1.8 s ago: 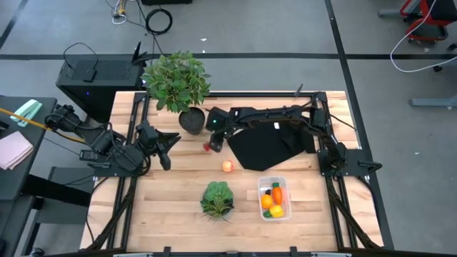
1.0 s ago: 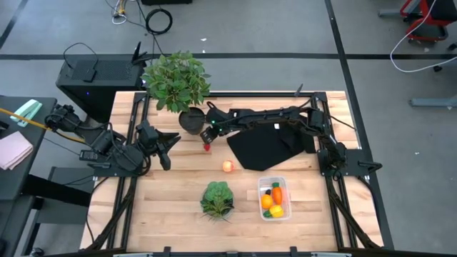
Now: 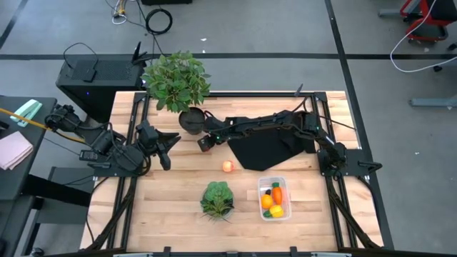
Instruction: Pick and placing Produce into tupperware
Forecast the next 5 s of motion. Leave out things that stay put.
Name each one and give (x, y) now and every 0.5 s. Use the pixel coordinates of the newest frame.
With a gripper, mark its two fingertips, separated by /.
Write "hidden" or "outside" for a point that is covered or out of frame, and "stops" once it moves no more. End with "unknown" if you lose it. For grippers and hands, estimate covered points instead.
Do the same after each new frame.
robot's right gripper: (205, 142)/(209, 139) (205, 141)/(209, 138) (205, 140)/(210, 138) (204, 140)/(208, 138) (204, 142)/(208, 140) (204, 142)/(207, 141) (205, 142)/(206, 142) (204, 140)/(204, 140) (216, 137)/(216, 137) (254, 152)/(254, 152) (268, 180)/(268, 180)

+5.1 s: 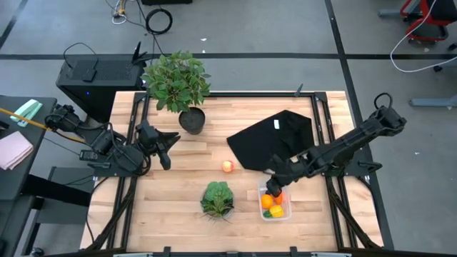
robot's right gripper: (267, 183)/(267, 183) (266, 183)/(266, 183) (263, 188)/(263, 188) (263, 190)/(263, 188) (267, 187)/(268, 183) (243, 160)/(246, 155) (229, 164)/(231, 152) (228, 168)/(227, 154) (230, 174)/(228, 161) (227, 175)/(225, 162) (227, 175)/(226, 165)

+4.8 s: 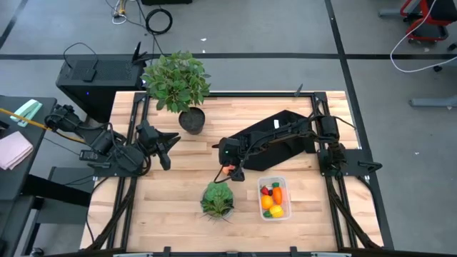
yellow-pink peach: (228, 168) (229, 167) (239, 163) (257, 171) (272, 189) hidden hidden hidden hidden hidden (269, 186)
robot's right gripper: (227, 176)/(226, 164) (227, 175)/(226, 165) (235, 164)/(234, 154) (260, 180)/(256, 168) (276, 200)/(272, 188) (276, 198)/(273, 186) (270, 198)/(268, 186) (269, 196)/(267, 184) (270, 199)/(267, 185) (270, 197)/(267, 183) (255, 171)/(254, 158)

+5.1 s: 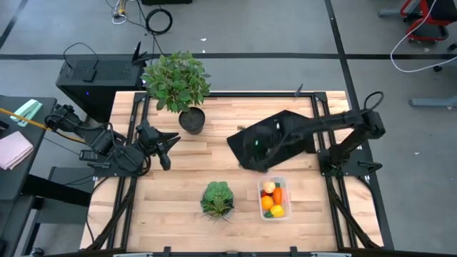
robot's left gripper: (179, 134)/(181, 137) (179, 134)/(181, 137) (179, 131)/(181, 134) (179, 128)/(181, 131) (179, 128)/(181, 131) (179, 128)/(181, 131) (179, 128)/(181, 131) (182, 133)/(183, 134) (192, 150)/(192, 150) (191, 156)/(191, 156) (174, 146)/(174, 146)
robot's right gripper: (250, 163)/(251, 151) (262, 136)/(263, 133) (280, 125)/(280, 125) (294, 123)/(294, 123) (304, 122)/(304, 122) (295, 129)/(295, 129) (290, 136)/(290, 136) (286, 142)/(286, 142) stops

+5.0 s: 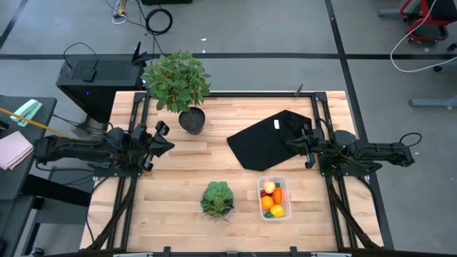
robot's left gripper: (174, 146)/(174, 146) (177, 148)/(177, 149) (176, 138)/(176, 138) (170, 134)/(170, 134) (173, 138)/(173, 138) (174, 146)/(174, 146) (176, 148)/(176, 148) stops

